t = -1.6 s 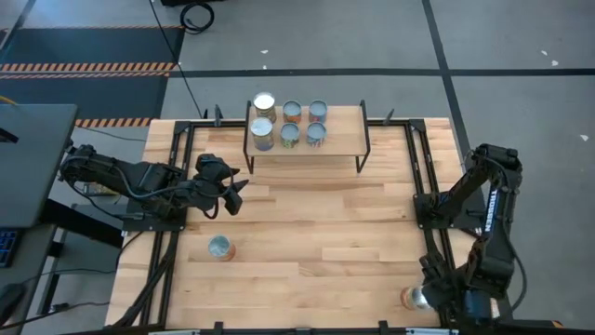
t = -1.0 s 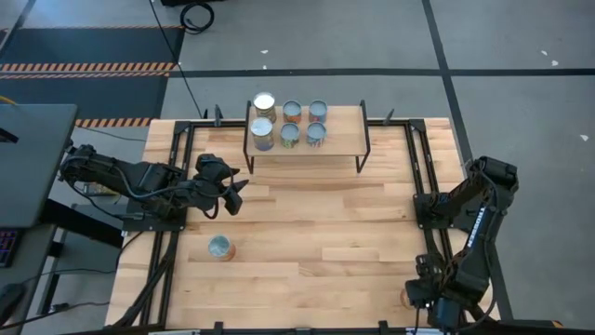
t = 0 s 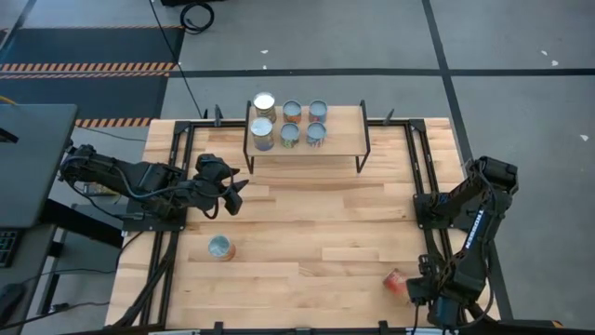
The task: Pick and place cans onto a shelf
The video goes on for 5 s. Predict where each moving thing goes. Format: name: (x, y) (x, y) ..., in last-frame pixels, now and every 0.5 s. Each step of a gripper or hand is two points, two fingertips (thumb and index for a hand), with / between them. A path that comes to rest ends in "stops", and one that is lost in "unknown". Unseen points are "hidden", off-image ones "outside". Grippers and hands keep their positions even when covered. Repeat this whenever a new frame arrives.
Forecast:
red and yellow can: (401, 285) (388, 288) (376, 291) (366, 285) (343, 227) (341, 173) (337, 151) (337, 135) (340, 132) (347, 127) (358, 110)
robot's right gripper: (432, 308)/(426, 281) (401, 317)/(411, 296) (377, 309)/(390, 291) (371, 305)/(382, 291) (330, 239)/(344, 239) (328, 174)/(338, 187) (324, 149)/(331, 167) (324, 128)/(327, 148) (328, 120)/(329, 142) (334, 119)/(333, 142) (347, 98)/(344, 118)

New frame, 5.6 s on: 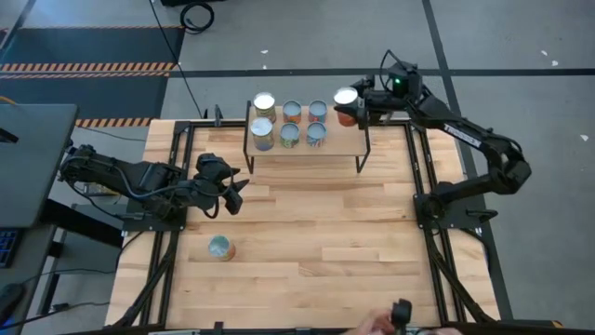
red and yellow can: (347, 106) (351, 103) (352, 108) (352, 117) (354, 123) (354, 126) (353, 129) (351, 133) stops
hand on the left: (391, 329)/(391, 314) (392, 322)/(398, 293) (395, 328)/(400, 303) (390, 333)/(396, 318) (390, 333)/(398, 325) (389, 333)/(397, 329) (385, 333)/(394, 329) (385, 333)/(392, 327) (392, 333)/(400, 324) (400, 333)/(408, 323) outside
hand on the right: (423, 333)/(443, 329) (422, 317)/(443, 303) (430, 327)/(444, 318) (433, 331)/(448, 326) outside outside outside outside outside outside outside
robot's right gripper: (339, 92)/(335, 106) (347, 90)/(341, 102) (346, 93)/(342, 107) (343, 104)/(344, 120) (345, 113)/(347, 130) (345, 114)/(348, 133) (344, 119)/(348, 136) (341, 118)/(344, 137) (344, 110)/(347, 132) (353, 100)/(353, 124) (371, 77)/(366, 105)

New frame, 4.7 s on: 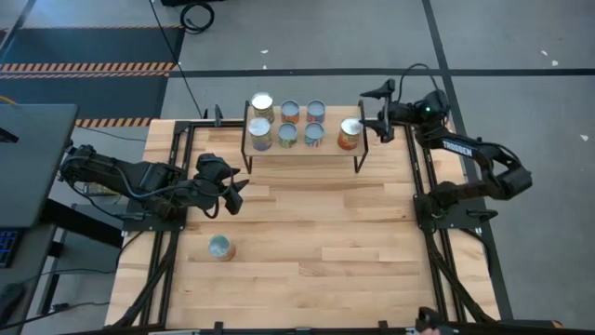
red and yellow can: (221, 248) (221, 248) (221, 248) (221, 248) (221, 248) (221, 248) (221, 248) (221, 248) (236, 243) (258, 236) (269, 233)
robot's left gripper: (241, 170)/(249, 179) (241, 170)/(249, 179) (241, 170)/(249, 180) (241, 170)/(249, 179) (251, 166)/(258, 174) (231, 224)/(235, 235) (202, 248)/(207, 262) (201, 245)/(207, 263) (231, 237)/(237, 253) (254, 226)/(259, 244) (263, 226)/(266, 241)
robot's right gripper: (360, 94)/(359, 119) (380, 53)/(367, 82) (418, 1)/outside (348, 53)/(359, 26) (308, 136)/(292, 112) (314, 169)/(294, 149) (315, 173)/(296, 156) (314, 180)/(298, 164) (310, 166)/(296, 152) (308, 159)/(297, 146) (309, 164)/(299, 153)

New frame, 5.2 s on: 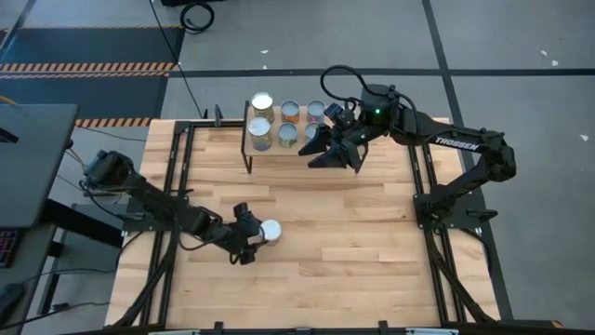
red and yellow can: (271, 233) (280, 231) (287, 224) (279, 196) (281, 177) (287, 175) (292, 173) (302, 170) (302, 166) (303, 163) (304, 158)
robot's left gripper: (265, 224)/(268, 242) (283, 218)/(286, 239) (291, 212)/(295, 230) (280, 182)/(284, 204) (280, 139)/(287, 162) (296, 163)/(295, 186) (299, 159)/(298, 181) (308, 151)/(307, 176) (308, 150)/(308, 174) (309, 148)/(309, 174) (300, 135)/(301, 164)
robot's right gripper: (309, 165)/(299, 154) (307, 173)/(302, 161) (301, 166)/(299, 151) (307, 165)/(293, 137) (300, 165)/(294, 132) (310, 189)/(297, 158) (313, 194)/(303, 169) (317, 175)/(314, 151) (303, 189)/(298, 160) (297, 182)/(293, 156) (300, 179)/(296, 154)

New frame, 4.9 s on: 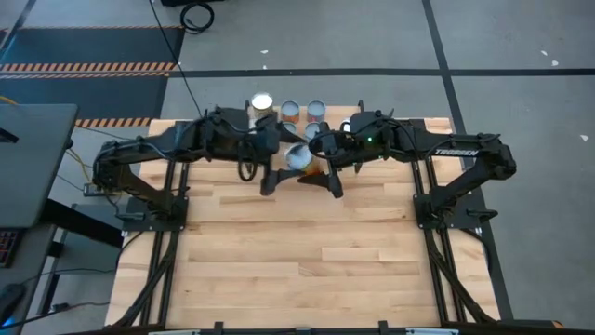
red and yellow can: (303, 161) (308, 147) (310, 148) (310, 148) (311, 150) (314, 149) (326, 120) (345, 89) (347, 96) (350, 103) (349, 105)
robot's left gripper: (306, 141)/(306, 170) (302, 129)/(304, 157) (309, 129)/(311, 154) (309, 130)/(311, 156) (311, 134)/(313, 159) (308, 133)/(309, 161) (277, 112)/(279, 141) (278, 105)/(287, 128) (279, 87)/(291, 106) (282, 81)/(295, 99) (285, 88)/(296, 107)
robot's right gripper: (298, 182)/(294, 157) (305, 168)/(302, 143) (306, 170)/(302, 146) (305, 169)/(301, 145) (301, 166)/(298, 141) (302, 166)/(299, 143) (313, 127)/(314, 105) (337, 93)/(339, 76) (346, 98)/(342, 83) (346, 108)/(338, 95) (343, 109)/(335, 95)

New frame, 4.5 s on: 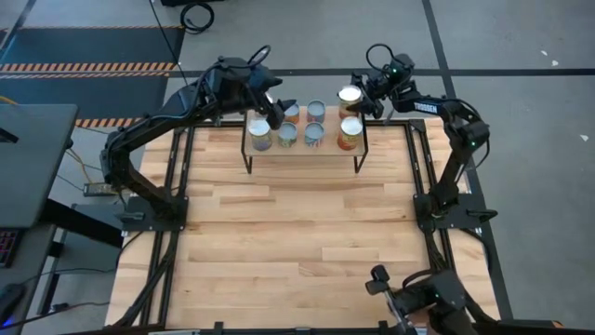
robot's left gripper: (282, 81)/(295, 99) (285, 88)/(296, 107) (285, 86)/(296, 105) (276, 85)/(285, 103) (277, 88)/(286, 107) (279, 95)/(287, 115) (278, 93)/(287, 113) (279, 95)/(288, 113) (282, 101)/(290, 120) stops
robot's right gripper: (346, 108)/(338, 95) (343, 109)/(335, 95) (349, 102)/(341, 85) (345, 96)/(343, 79) (312, 128)/(314, 110) (310, 131)/(313, 113) (315, 133)/(317, 115) (316, 136)/(313, 117) (317, 133)/(315, 115) stops

